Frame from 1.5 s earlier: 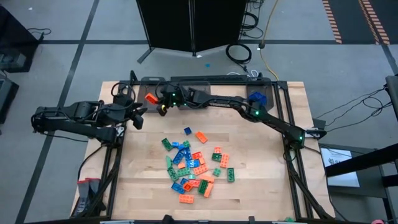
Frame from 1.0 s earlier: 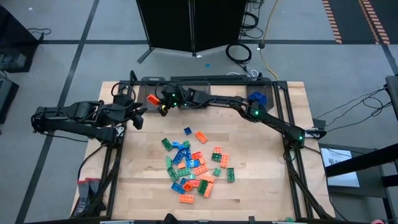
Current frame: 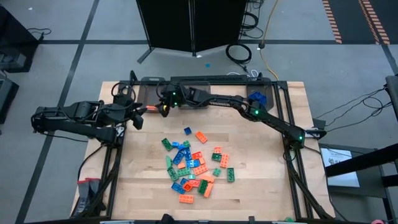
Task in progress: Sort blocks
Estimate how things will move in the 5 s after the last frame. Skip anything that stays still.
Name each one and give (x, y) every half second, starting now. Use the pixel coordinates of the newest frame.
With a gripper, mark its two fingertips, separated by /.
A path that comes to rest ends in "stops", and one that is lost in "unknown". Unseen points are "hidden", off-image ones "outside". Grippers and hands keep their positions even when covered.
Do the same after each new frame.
small dark blue brick: (188, 131) hidden hidden hidden hidden hidden hidden hidden hidden hidden (252, 98)
robot's right gripper: (155, 104)/(159, 99) (169, 110)/(170, 101) (185, 132)/(182, 123) (185, 135)/(182, 125) (188, 134)/(187, 128) (190, 129)/(189, 125) (216, 91)/(217, 87) (255, 70)/(258, 67) (249, 98)/(252, 96) (248, 102)/(254, 99) (229, 100)/(234, 96)

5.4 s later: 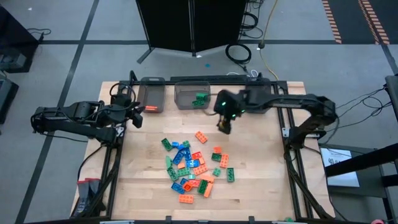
orange brick: (201, 137) (201, 137) hidden hidden hidden hidden (156, 92) (155, 94) (150, 96) (152, 95) hidden
robot's right gripper: (215, 125)/(219, 115) (197, 133)/(202, 125) (196, 142)/(201, 133) (202, 139)/(205, 136) (181, 124)/(183, 120) (170, 93)/(173, 91) (153, 94)/(156, 91) (152, 95)/(155, 93) (148, 97)/(151, 95) (150, 97)/(152, 95) (149, 96)/(154, 92)

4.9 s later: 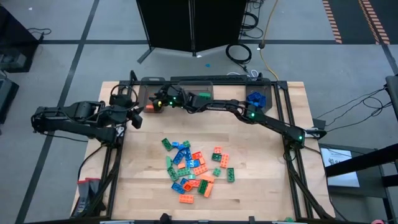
robot's right gripper: (149, 96)/(154, 93) (144, 101)/(147, 94) (170, 135)/(169, 127) (174, 148)/(173, 139) (175, 142)/(175, 139) (185, 121)/(184, 118) (232, 85)/(233, 82) (251, 87)/(254, 86) (256, 90)/(258, 89) (246, 88)/(254, 84) (220, 114)/(222, 107)

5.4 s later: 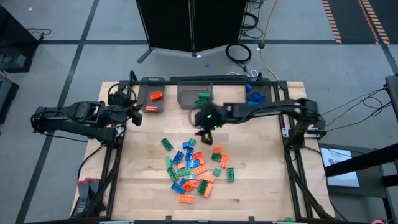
small blue brick: (186, 145) (186, 145) (185, 146) (185, 146) (209, 122) (233, 99) (254, 82) (254, 83) hidden (261, 90) (261, 90)
robot's right gripper: (193, 133)/(194, 125) (183, 142)/(182, 134) (185, 149)/(184, 141) (186, 146)/(186, 143) (192, 118)/(192, 115) (236, 83)/(238, 80) (254, 88)/(257, 86) (257, 90)/(260, 89) (254, 88)/(261, 85) (221, 90)/(224, 84) (193, 121)/(193, 112)

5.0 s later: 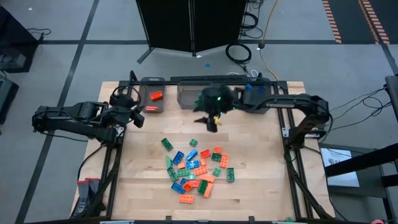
long blue brick: (192, 154) (192, 154) (192, 154) (192, 154) (191, 154) (182, 139) hidden (243, 74) (254, 81) hidden hidden
robot's right gripper: (193, 121)/(193, 112) (190, 145)/(187, 136) (191, 153)/(187, 145) (194, 159)/(190, 151) (193, 154)/(192, 151) (183, 139)/(182, 137) (200, 102)/(200, 99) (237, 79)/(238, 77) (256, 89)/(258, 87) (260, 89)/(262, 87) (256, 91)/(262, 88)

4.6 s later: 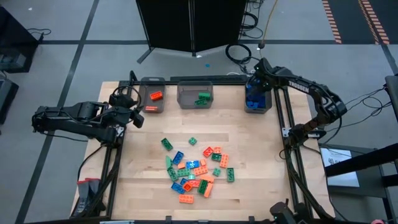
long blue brick: (178, 157) (178, 157) (178, 157) (178, 157) (178, 157) (178, 157) (178, 157) (178, 157) (175, 151) (172, 134) hidden
robot's right gripper: (260, 89)/(263, 87) (254, 92)/(261, 88) (229, 88)/(232, 83) (188, 127)/(187, 119) (177, 147)/(173, 140) (179, 158)/(170, 147) (182, 160)/(173, 151) (180, 158)/(175, 152) (178, 151)/(176, 147) (181, 124)/(180, 119) (230, 78)/(232, 75)

